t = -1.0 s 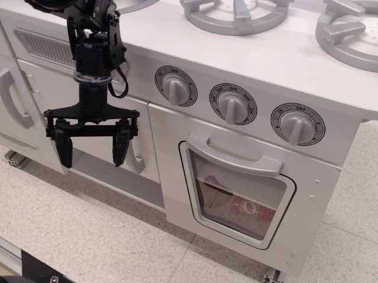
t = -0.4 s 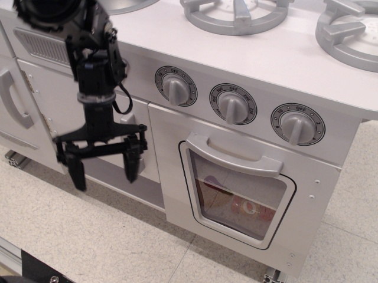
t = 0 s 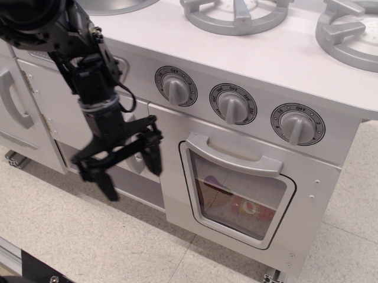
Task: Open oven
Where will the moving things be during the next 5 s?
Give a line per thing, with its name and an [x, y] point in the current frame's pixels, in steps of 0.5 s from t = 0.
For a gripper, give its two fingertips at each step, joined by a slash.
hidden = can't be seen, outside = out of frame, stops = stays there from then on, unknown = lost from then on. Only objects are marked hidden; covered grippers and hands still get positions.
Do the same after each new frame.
white oven door with window and handle: [236, 192] [236, 192] [236, 192] [236, 193] [235, 195] [232, 210] [229, 221] [229, 223] [229, 223] [237, 241] [265, 261]
black robot gripper: [115, 200]/[158, 175] [164, 200]/[195, 163] [193, 188]/[215, 147] [199, 187]/[221, 148] [203, 195]/[227, 157] [163, 216]/[197, 183] [131, 212]/[175, 187] [127, 183]/[174, 165] [133, 162]/[178, 150] [144, 212]/[187, 192] [170, 257]/[212, 240]

